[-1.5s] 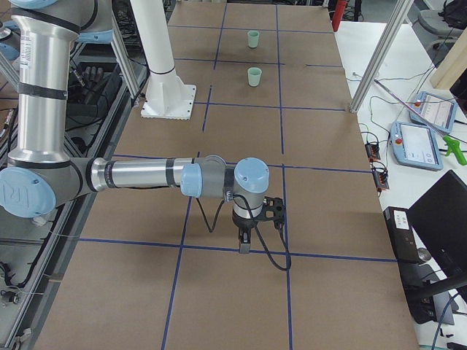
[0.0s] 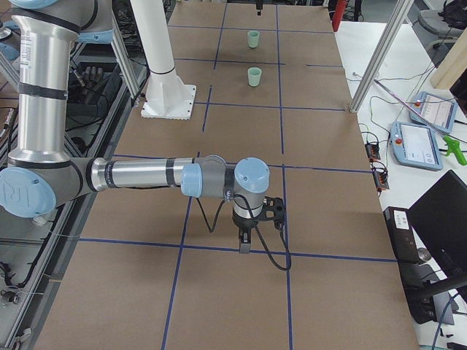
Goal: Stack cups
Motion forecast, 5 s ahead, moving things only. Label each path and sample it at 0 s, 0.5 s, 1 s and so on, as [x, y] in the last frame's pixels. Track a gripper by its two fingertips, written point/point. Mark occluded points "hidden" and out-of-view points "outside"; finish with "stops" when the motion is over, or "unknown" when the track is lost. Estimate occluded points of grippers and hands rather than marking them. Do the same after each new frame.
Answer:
light green cup: [253, 39] [253, 39] [253, 39] [255, 38] [260, 35] [261, 40] [258, 56] [257, 62] [256, 67] [255, 71] [255, 74]
right gripper: [259, 15]/[259, 12] [257, 23]/[257, 20] [255, 30]/[255, 28] [255, 35]/[255, 33] [259, 31]/[259, 29] [260, 35]/[260, 33] [256, 51]/[256, 49] [255, 57]/[255, 55] [257, 54]/[257, 51] [259, 50]/[259, 46] [260, 47]/[260, 43]

